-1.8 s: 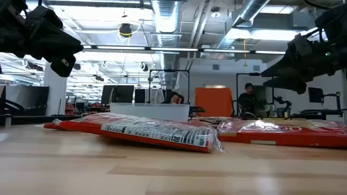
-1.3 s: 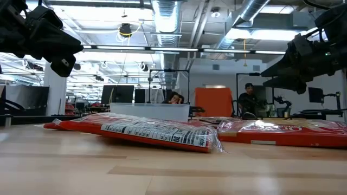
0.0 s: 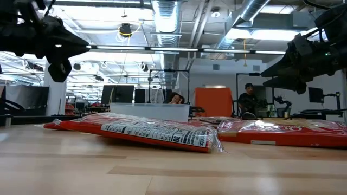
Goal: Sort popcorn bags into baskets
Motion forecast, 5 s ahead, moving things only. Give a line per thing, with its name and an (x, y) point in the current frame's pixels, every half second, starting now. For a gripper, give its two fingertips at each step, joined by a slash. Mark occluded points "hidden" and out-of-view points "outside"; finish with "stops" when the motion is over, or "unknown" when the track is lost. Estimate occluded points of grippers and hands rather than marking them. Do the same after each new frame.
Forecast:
red popcorn bag: (88, 123) (88, 123) (88, 123) (88, 123) (88, 123) (88, 123) (87, 123) (84, 123) (79, 125) stops
robot's left gripper: (89, 49)/(88, 46) (93, 24)/(91, 16) outside (89, 50)/(87, 38) (95, 101)/(92, 94) (91, 130)/(87, 123) (86, 129)/(76, 121) (78, 134)/(76, 132) (94, 112)/(94, 112) (103, 81)/(103, 80) (82, 56)/(83, 50)
robot's right gripper: (262, 78)/(264, 87) (262, 82)/(263, 84) (257, 64)/(260, 76) (258, 65)/(261, 81) (261, 71)/(264, 88) (261, 73)/(265, 89) (261, 74)/(265, 90) (261, 74)/(265, 90) (261, 74)/(265, 90) (251, 49)/(253, 65) (199, 66)/(204, 75)

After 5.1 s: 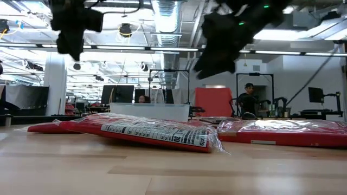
red popcorn bag with nutrition label: (140, 133) (140, 133) (140, 133) (140, 133) (140, 127) (134, 134) (132, 136) (132, 137) (131, 138) (127, 139) (138, 133)
red popcorn bag: (77, 126) (77, 126) (77, 126) (77, 126) (75, 127) (91, 126) (96, 126) (97, 126) (97, 124) (97, 120) (113, 104)
robot's left gripper: (79, 61)/(79, 54) (82, 97)/(81, 90) (89, 113)/(89, 107) (83, 129)/(83, 121) (86, 125)/(84, 114) (87, 129)/(85, 115) (95, 128)/(94, 115) (98, 128)/(97, 116) (99, 128)/(99, 115) (101, 125)/(101, 122) (116, 89)/(117, 89)
robot's right gripper: (192, 71)/(196, 78) (114, 83)/(115, 84) (132, 114)/(132, 114) (135, 115)/(135, 115) (123, 117)/(123, 117) (130, 117)/(131, 117) (126, 96)/(126, 96) (136, 116)/(136, 116) (122, 127)/(122, 127) (125, 115)/(126, 115) (177, 31)/(177, 31)

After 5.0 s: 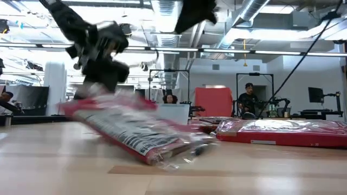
red popcorn bag with nutrition label: (138, 133) (145, 136) (153, 140) (160, 143) stops
red popcorn bag: (113, 104) (131, 103) (149, 102) (167, 101) (165, 107) (166, 111) (163, 117) stops
robot's left gripper: (116, 89)/(117, 89) (149, 73)/(149, 73) (167, 98)/(167, 98) (165, 96)/(165, 96) (163, 102)/(164, 101) (167, 101)/(174, 94) (160, 97)/(165, 93) (168, 52)/(170, 47) (94, 53)/(94, 37) (84, 112)/(87, 98) (88, 136)/(94, 118)
robot's right gripper: (177, 31)/(177, 31) (203, 19)/(203, 19) (211, 20)/(212, 21) (212, 18)/(213, 18) (213, 20)/(213, 20) (212, 20)/(213, 21) (212, 20)/(213, 21) (249, 65)/(251, 65) (239, 80)/(239, 81) (191, 119)/(192, 119) (178, 124)/(179, 124)

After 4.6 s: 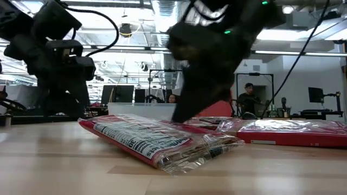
red popcorn bag with nutrition label: (160, 143) (159, 144) (158, 145) (162, 145) (162, 145) (166, 146) (177, 148) (188, 151) stops
red popcorn bag: (158, 126) (157, 126) (156, 127) (125, 127) (117, 122) (121, 116) (127, 105) (133, 95) (134, 105) (135, 115) (136, 118)
robot's left gripper: (85, 115)/(89, 102) (92, 136)/(99, 116) (98, 133)/(106, 111) (98, 133)/(107, 112) (102, 129)/(107, 121) (121, 80)/(121, 80) (126, 66)/(126, 66) (128, 86)/(128, 86) (130, 100)/(130, 100) (128, 107)/(134, 102) (126, 96)/(136, 85)
robot's right gripper: (176, 122)/(177, 123) (182, 116)/(183, 116) (177, 133)/(178, 133) (146, 129)/(147, 129) (140, 111)/(142, 111) (175, 33)/(176, 34) (194, 18)/(195, 19) (193, 28)/(194, 28) (196, 30)/(197, 31) (197, 31)/(198, 32) (199, 32)/(201, 34)

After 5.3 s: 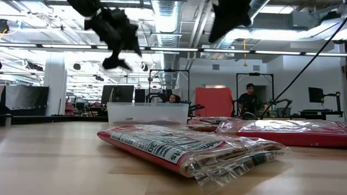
red popcorn bag with nutrition label: (190, 151) (190, 151) (182, 150) (149, 144) (137, 131) (136, 129) stops
robot's left gripper: (135, 69)/(143, 55) (112, 48)/(115, 20) (77, 81)/(83, 48) (66, 101)/(73, 72) (70, 126)/(82, 105) (77, 120)/(90, 98) (91, 116)/(102, 95) (105, 127)/(116, 104) stops
robot's right gripper: (210, 43)/(212, 44) (245, 76)/(245, 78) (189, 98)/(189, 99) (139, 128)/(140, 128) (132, 122)/(133, 122) (134, 88)/(135, 88) (162, 100)/(163, 100) (164, 107)/(165, 107) (162, 109)/(163, 109) (171, 121)/(172, 121) (155, 132)/(157, 132)

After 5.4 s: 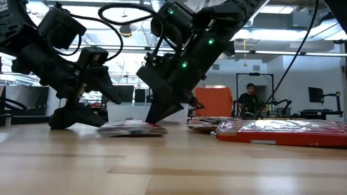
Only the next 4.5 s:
red popcorn bag with nutrition label: (132, 129) (131, 129) (131, 129) (131, 129) (121, 128) (105, 127) (127, 102) (149, 77) (157, 79) (163, 96)
robot's left gripper: (100, 132)/(113, 111) (97, 131)/(114, 109) (103, 126)/(124, 108) (105, 125)/(125, 108) (105, 125)/(125, 108) (104, 125)/(115, 115) (117, 111)/(117, 111) (136, 67)/(136, 67) (148, 64)/(148, 64) (161, 91)/(161, 91)
robot's right gripper: (148, 123)/(148, 123) (150, 99)/(150, 99) (158, 106)/(160, 107) (161, 117)/(162, 117) (133, 125)/(134, 125) (124, 120)/(125, 120) (141, 89)/(142, 89) (196, 22)/(197, 23) (215, 18)/(216, 19) (222, 29)/(223, 29)

